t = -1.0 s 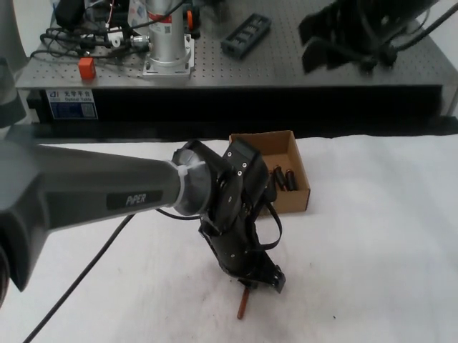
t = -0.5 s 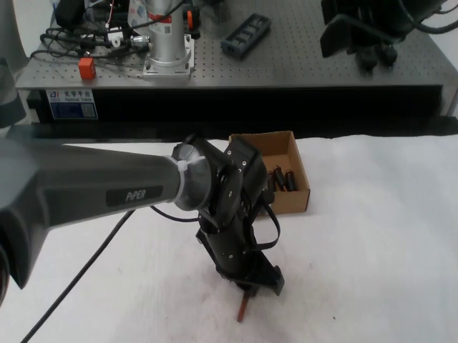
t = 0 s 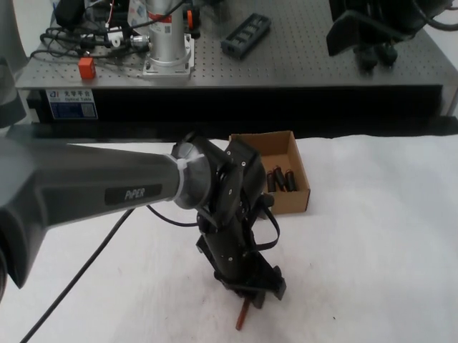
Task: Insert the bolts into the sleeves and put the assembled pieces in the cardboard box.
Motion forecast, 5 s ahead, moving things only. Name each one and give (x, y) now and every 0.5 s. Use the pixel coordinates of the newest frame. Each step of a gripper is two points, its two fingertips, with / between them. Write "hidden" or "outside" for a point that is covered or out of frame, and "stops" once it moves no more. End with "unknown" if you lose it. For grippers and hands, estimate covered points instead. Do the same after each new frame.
copper-colored bolt: (246, 306) (234, 295) (200, 260) (158, 252) (152, 255) (148, 264) (148, 265) (150, 268) (156, 274) stops
black cylindrical sleeve: (271, 276) (271, 276) (271, 276) (271, 276) (268, 279) (266, 287) (282, 319) (298, 337) (298, 337) hidden hidden
left gripper: (238, 296)/(258, 307) (229, 295)/(238, 299) (195, 259)/(204, 260) (153, 247)/(164, 241) (147, 250)/(159, 243) (143, 259)/(155, 252) (143, 260)/(155, 253) (145, 263)/(158, 256) (152, 269)/(164, 261) stops
right gripper: (331, 49)/(334, 14) (331, 79)/(333, 45) (327, 208)/(319, 185) (291, 275)/(263, 271) (280, 274)/(253, 266) (275, 282)/(255, 281) (279, 300)/(265, 305) (290, 310)/(276, 313) (304, 334)/(279, 333) (307, 342)/(282, 341) (303, 342)/(284, 341)

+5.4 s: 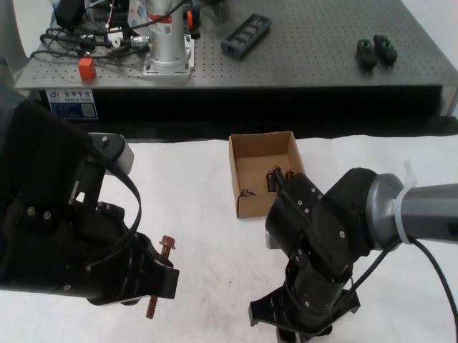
copper-colored bolt: (159, 277) (189, 233) (218, 190) (251, 141) (254, 145) (256, 150) (268, 164) (281, 179) (270, 127) (256, 182) (256, 181)
black cylindrical sleeve: hidden hidden (307, 249) (270, 258) (263, 238) (257, 217) (269, 190) (282, 163) (270, 119) hidden hidden
left gripper: (155, 271)/(167, 264) (191, 231)/(196, 224) (228, 191)/(226, 184) (260, 137)/(258, 130) (263, 141)/(260, 133) (266, 144)/(263, 136) (270, 142)/(257, 127) (274, 139)/(251, 117) (210, 152)/(208, 109) (142, 266)/(135, 213) (124, 310)/(114, 263)
right gripper: (301, 342)/(286, 341) (301, 307)/(293, 301) (301, 270)/(301, 261) (260, 287)/(263, 276) (253, 266)/(255, 255) (245, 245)/(248, 235) (257, 215)/(260, 205) (268, 184)/(273, 176) (259, 141)/(263, 132) (258, 191)/(251, 187) (296, 190)/(294, 172)

